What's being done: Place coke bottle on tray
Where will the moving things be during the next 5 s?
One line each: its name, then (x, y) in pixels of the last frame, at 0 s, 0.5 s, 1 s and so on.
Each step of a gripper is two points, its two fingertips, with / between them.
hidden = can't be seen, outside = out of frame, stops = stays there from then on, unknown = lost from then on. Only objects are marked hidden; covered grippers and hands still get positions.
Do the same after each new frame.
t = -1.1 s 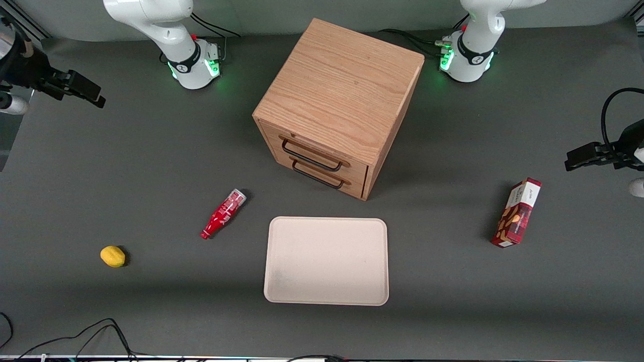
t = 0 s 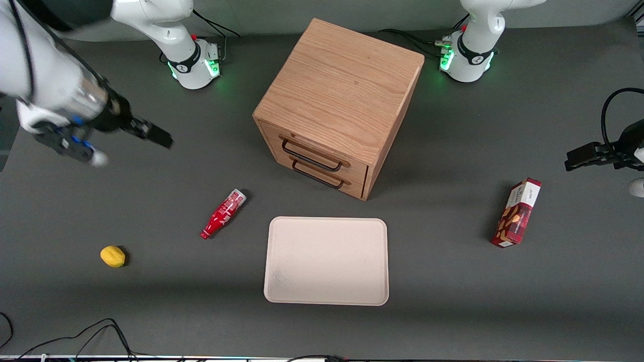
red coke bottle: (224, 213) (224, 213) (224, 213) (224, 213) (211, 213) (189, 213) (198, 221) (255, 243) (273, 252) (275, 256) (276, 257)
gripper: (139, 132)/(171, 145) (199, 201)/(220, 218) (215, 207)/(235, 224) (219, 205)/(237, 221) (224, 210)/(235, 219) (203, 212)/(217, 219) (176, 211)/(196, 212) (248, 238)/(266, 236) (273, 249)/(288, 248) (274, 253)/(288, 253) (270, 254)/(287, 255)

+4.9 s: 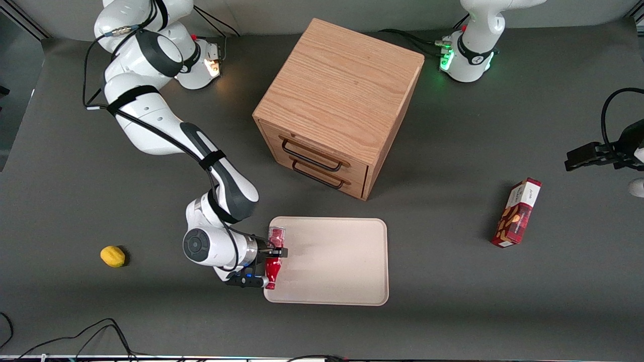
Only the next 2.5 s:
gripper: (272, 254)/(286, 255) (267, 254)/(291, 254) (264, 257)/(289, 257) (232, 245)/(263, 244) (79, 151)/(119, 158) (74, 106)/(111, 113)

